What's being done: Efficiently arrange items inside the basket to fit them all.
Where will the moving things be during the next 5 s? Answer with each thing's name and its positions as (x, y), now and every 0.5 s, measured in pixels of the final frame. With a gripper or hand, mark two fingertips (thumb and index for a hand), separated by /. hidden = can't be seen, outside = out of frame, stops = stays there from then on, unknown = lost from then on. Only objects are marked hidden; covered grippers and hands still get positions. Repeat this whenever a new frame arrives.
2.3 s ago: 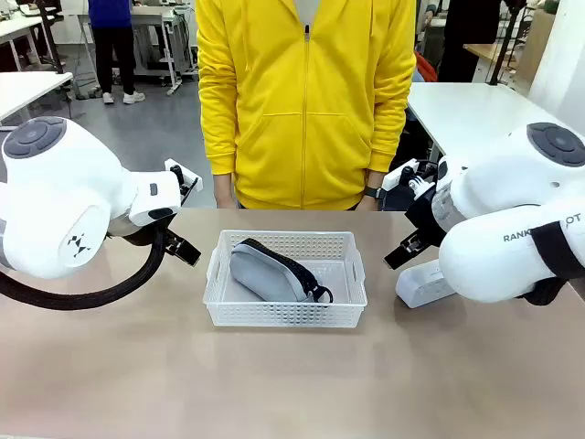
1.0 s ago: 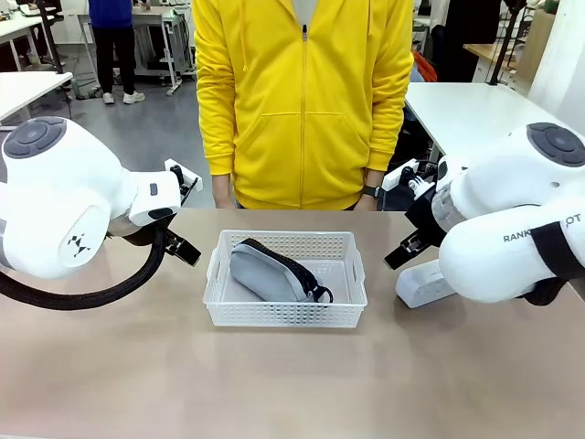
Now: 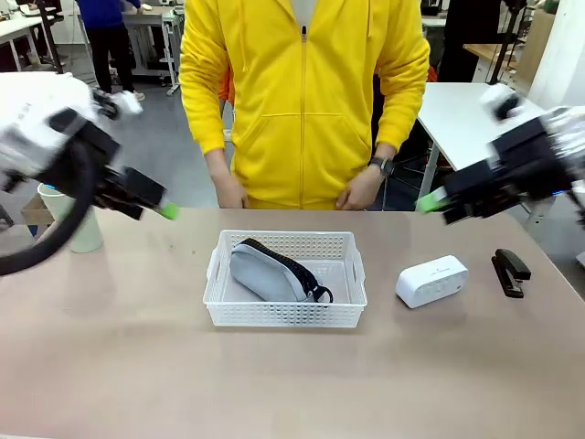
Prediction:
gray zippered pencil case: (274, 274) (287, 256) (300, 237) (324, 268) (329, 276) stops
hand on the left: (247, 207)/(239, 219) (264, 203)/(257, 218) (282, 199)/(274, 217) (314, 220)/(308, 237) (300, 192)/(298, 205) (233, 210)/(227, 222) (209, 217)/(202, 229) (209, 219)/(203, 230) (212, 218)/(205, 230) (226, 217)/(219, 228) (239, 215)/(233, 227)
hand on the right: (337, 207)/(344, 217) (314, 205)/(327, 214) (291, 203)/(310, 211) (316, 250)/(334, 254) (337, 215)/(350, 222) (342, 215)/(348, 227) (330, 217)/(336, 229) (331, 219)/(337, 231) (332, 219)/(338, 231) (341, 218)/(347, 230) (353, 217)/(359, 228)
robot's left gripper: (174, 216)/(143, 215) (26, 140)/(19, 172) outside outside stops
robot's right gripper: (444, 221)/(422, 207) outside outside outside outside outside (493, 222)/(458, 203) (463, 249)/(418, 248) (462, 250)/(417, 249) (463, 255)/(432, 277) (453, 269)/(464, 305)

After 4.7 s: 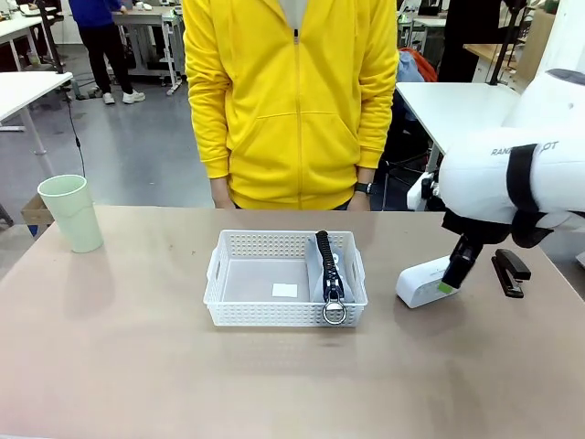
white portable speaker: (431, 281) (431, 281) (431, 281) (431, 281) (431, 281) (431, 281) (431, 281) (431, 281) (442, 269) (467, 252) (476, 247)
robot's right gripper: (457, 260)/(442, 290) (453, 272)/(477, 307) (453, 273)/(477, 308) (438, 246)/(460, 281) (429, 251)/(449, 283) (424, 276)/(444, 305) (427, 288)/(436, 302) (428, 289)/(430, 293) (431, 276)/(439, 293) (471, 250)/(471, 263) (471, 250)/(470, 269)

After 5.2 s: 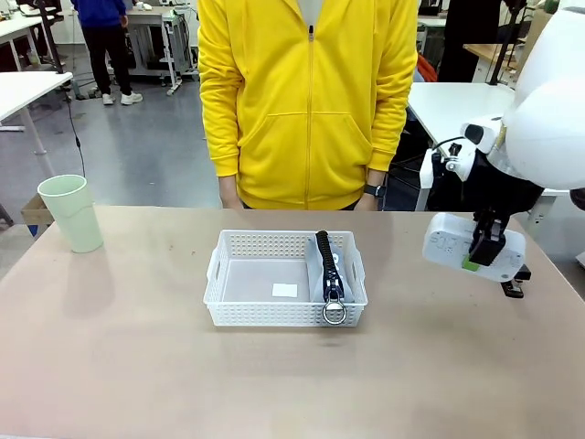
white portable speaker: (474, 248) (362, 246) (311, 256) (274, 271) (277, 270) (281, 274) (276, 277) (276, 277) (276, 277) (276, 277) (268, 292)
hand on the left: (243, 215)/(237, 227) (243, 215)/(237, 227) (243, 215)/(237, 227) (243, 215)/(237, 227) (243, 215)/(237, 227) (243, 215)/(237, 227) (241, 214)/(234, 226) (247, 210)/(240, 222) (256, 215)/(244, 235) (263, 228)/(245, 260) (256, 251)/(231, 287)
hand on the right: (356, 217)/(361, 229) (356, 217)/(361, 229) (356, 217)/(361, 229) (356, 217)/(361, 229) (356, 217)/(361, 229) (356, 217)/(361, 229) (354, 216)/(360, 228) (342, 213)/(348, 224) (317, 220)/(329, 239) (287, 235)/(308, 268) (283, 247)/(300, 281)
robot's right gripper: (470, 250)/(467, 269) (362, 246)/(352, 266) (285, 245)/(273, 262) (282, 273)/(271, 288) (285, 273)/(276, 289) (291, 266)/(276, 296) (291, 265)/(278, 295) (303, 237)/(287, 265) (423, 238)/(408, 256) (517, 264)/(533, 260) (529, 266)/(549, 249)

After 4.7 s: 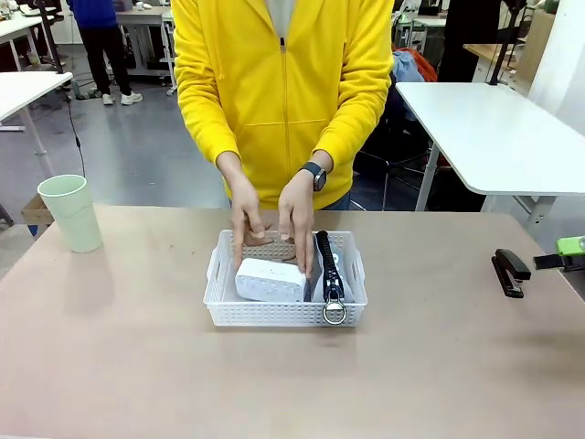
white portable speaker: (271, 282) (266, 298) stops
hand on the left: (261, 236)/(238, 270) (253, 261)/(226, 298) (257, 226)/(231, 255) (237, 218)/(221, 239) (217, 210)/(211, 223) (212, 215)/(205, 227) (217, 214)/(211, 226) (239, 212)/(233, 224) (257, 211)/(250, 223) (236, 213)/(229, 225) (236, 214)/(229, 226)
hand on the right: (284, 239)/(303, 273) (282, 253)/(298, 287) (286, 216)/(300, 252) (304, 214)/(314, 239) (323, 213)/(329, 226) (327, 216)/(333, 228) (330, 217)/(337, 228) (346, 216)/(352, 228) (365, 217)/(370, 229) (348, 219)/(354, 230) (350, 218)/(355, 230)
robot's right gripper: (533, 264)/(554, 247) (526, 264)/(545, 248) (529, 263)/(548, 248) (529, 263)/(548, 248) (509, 263)/(494, 255) (541, 261)/(493, 263) outside/(529, 278) (583, 276)/(527, 273) (561, 269)/(513, 261) (538, 271)/(494, 263) (533, 278)/(488, 271)

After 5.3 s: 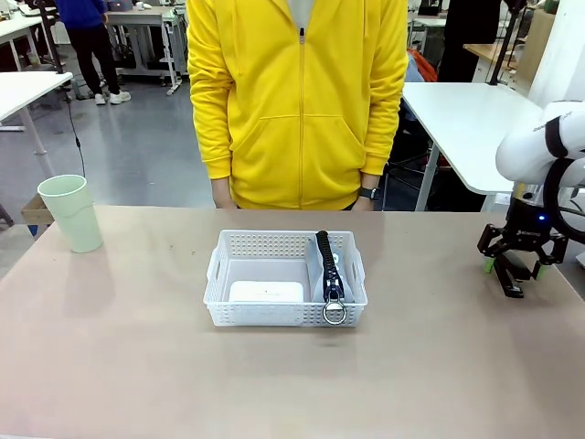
black stapler: (511, 273) (511, 273) (509, 273) (507, 271) (491, 270) (475, 270) (475, 274) (437, 258) (367, 232) (297, 239) (263, 251)
robot's right gripper: (533, 280)/(488, 272) (508, 280)/(507, 280) (514, 283)/(497, 280) (513, 283)/(496, 280) (497, 267)/(481, 267) (474, 277)/(467, 283) (475, 278)/(467, 286) (447, 264)/(438, 275) (372, 231)/(364, 244) (298, 245)/(291, 258) (269, 259)/(263, 272)

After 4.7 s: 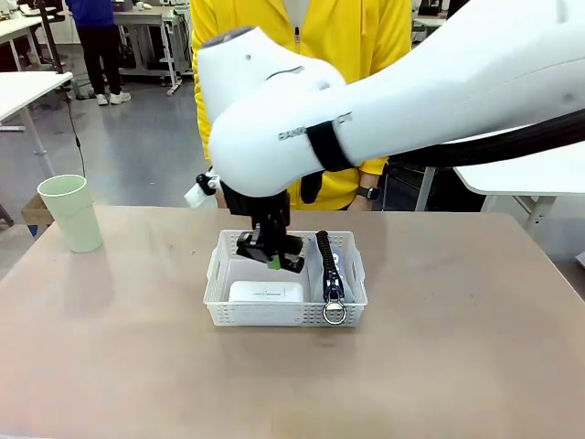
black stapler: (271, 251) (261, 252) (264, 254) (269, 264) (269, 271) (269, 273) (269, 273) (269, 273) (269, 273) (269, 276) (270, 283)
hand on the left: (238, 213)/(230, 225) (238, 213)/(230, 225) (238, 213)/(230, 225) (238, 213)/(231, 225) (239, 213)/(232, 225) (240, 213)/(233, 225) (241, 213)/(234, 225) (247, 206)/(240, 219) (249, 235)/(238, 255) (248, 244)/(235, 270) (246, 240)/(230, 271)
hand on the right: (347, 218)/(353, 230) (347, 218)/(353, 230) (347, 218)/(352, 230) (348, 218)/(353, 230) (349, 218)/(354, 230) (349, 217)/(354, 229) (348, 216)/(354, 228) (335, 207)/(341, 218) (303, 228)/(310, 256) (291, 237)/(296, 269) (293, 236)/(293, 267)
robot's right gripper: (281, 255)/(273, 268) (274, 253)/(267, 265) (275, 257)/(269, 269) (280, 269)/(274, 279) (284, 263)/(269, 288) (284, 259)/(269, 283) (315, 216)/(292, 236) (418, 219)/(393, 207) (505, 263)/(515, 233) (506, 272)/(517, 242) (507, 270)/(518, 240)

